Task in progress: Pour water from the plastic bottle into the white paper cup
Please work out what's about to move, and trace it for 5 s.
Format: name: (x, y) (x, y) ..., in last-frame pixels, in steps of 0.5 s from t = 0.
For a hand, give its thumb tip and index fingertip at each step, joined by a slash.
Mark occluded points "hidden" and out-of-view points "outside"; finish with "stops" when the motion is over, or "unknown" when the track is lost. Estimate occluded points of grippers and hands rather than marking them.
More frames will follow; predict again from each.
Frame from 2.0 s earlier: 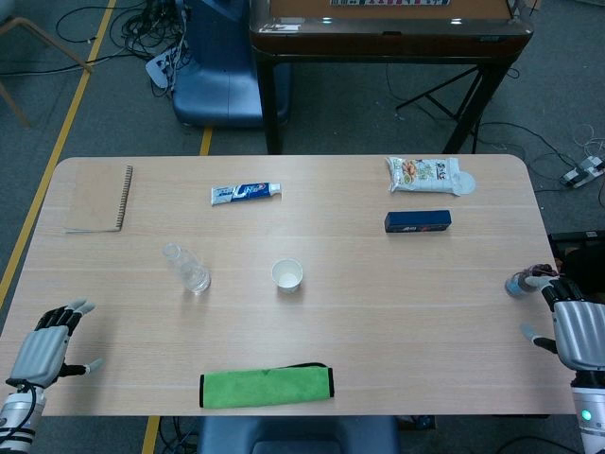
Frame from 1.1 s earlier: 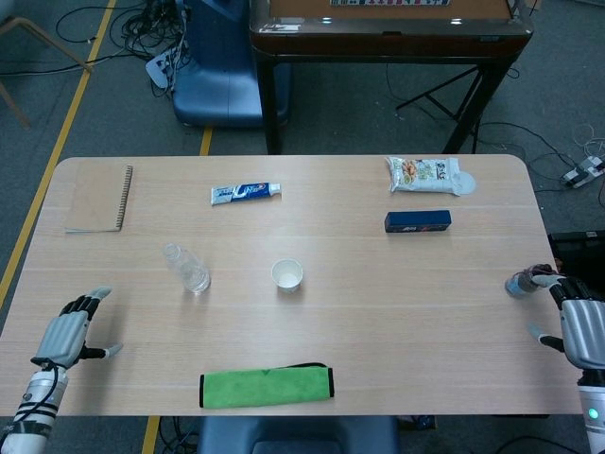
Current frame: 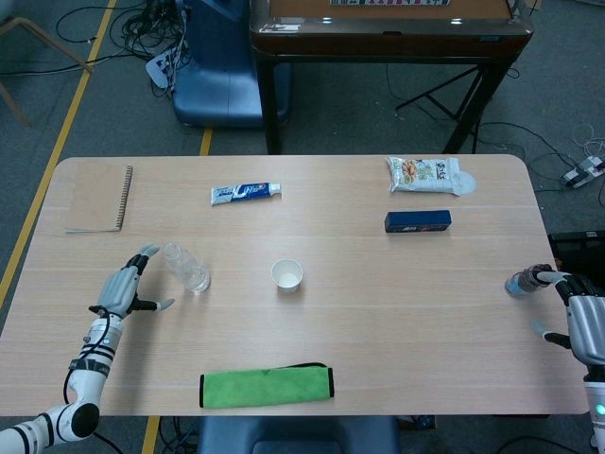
clear plastic bottle: (188, 270) (188, 270) (189, 270) (193, 270) (194, 270) (196, 270) (199, 270) (203, 272) (204, 273) (204, 273) (210, 270)
left robot hand: (174, 300)/(159, 248) (184, 296)/(165, 245) (199, 292)/(181, 242) (207, 287)/(186, 241) (212, 282)/(189, 240) (214, 278)/(197, 242) (217, 277)/(208, 253) (217, 278)/(208, 257) (218, 278)/(208, 259) (219, 278)/(208, 257) (227, 280)/(218, 254)

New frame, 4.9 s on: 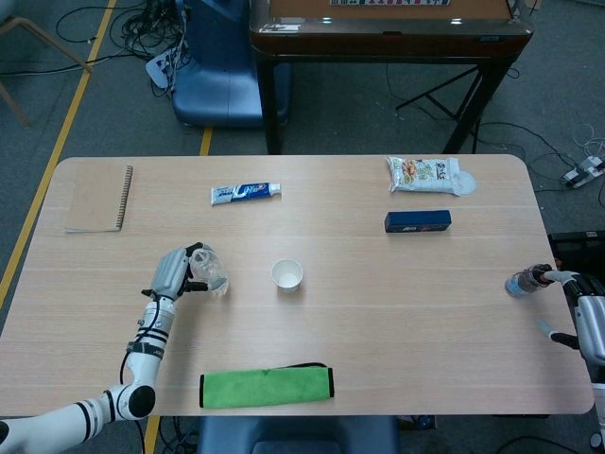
clear plastic bottle: (209, 270) (215, 267) (220, 265) (224, 264) (227, 261) (233, 259) (237, 257) (238, 253) (238, 249) stops
left robot hand: (226, 279)/(216, 254) (229, 281)/(225, 255) (226, 282)/(230, 258) (225, 282)/(236, 260) (229, 279)/(241, 259) (235, 276)/(248, 258) (238, 272)/(253, 257) (237, 269)/(254, 254) (237, 267)/(254, 252) stops

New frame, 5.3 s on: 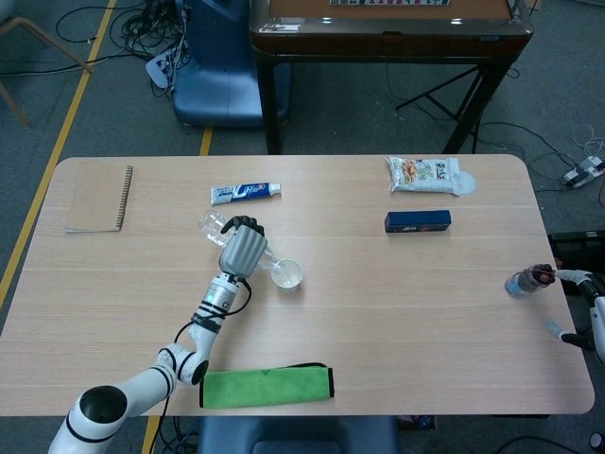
clear plastic bottle: (239, 245) (238, 245) (235, 247) (233, 254) (224, 253) (210, 249) (195, 246) (187, 252) (180, 259) (174, 263) (169, 267)
left robot hand: (239, 264)/(256, 248) (238, 265)/(255, 248) (237, 267)/(252, 249) (239, 270)/(248, 248) (233, 267)/(234, 242) (224, 261)/(217, 235) (213, 252)/(198, 228) (204, 254)/(185, 231) (199, 261)/(178, 239) (192, 265)/(172, 244) (185, 269)/(167, 248)

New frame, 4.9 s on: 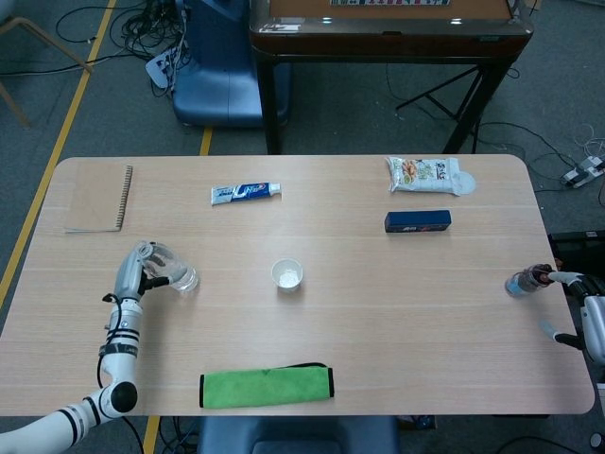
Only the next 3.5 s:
left robot hand: (186, 269)/(166, 248) (182, 272)/(169, 250) (181, 275)/(162, 239) (181, 281)/(156, 238) (174, 287)/(149, 242) (147, 307)/(124, 257) (118, 337)/(106, 283) (106, 356)/(104, 301)
right robot hand: (541, 322)/(548, 275) (540, 322)/(548, 275) (540, 322)/(547, 275) (540, 322)/(547, 275) (539, 323)/(546, 276) (537, 323)/(542, 277) (534, 325)/(538, 278) (530, 326)/(534, 280)

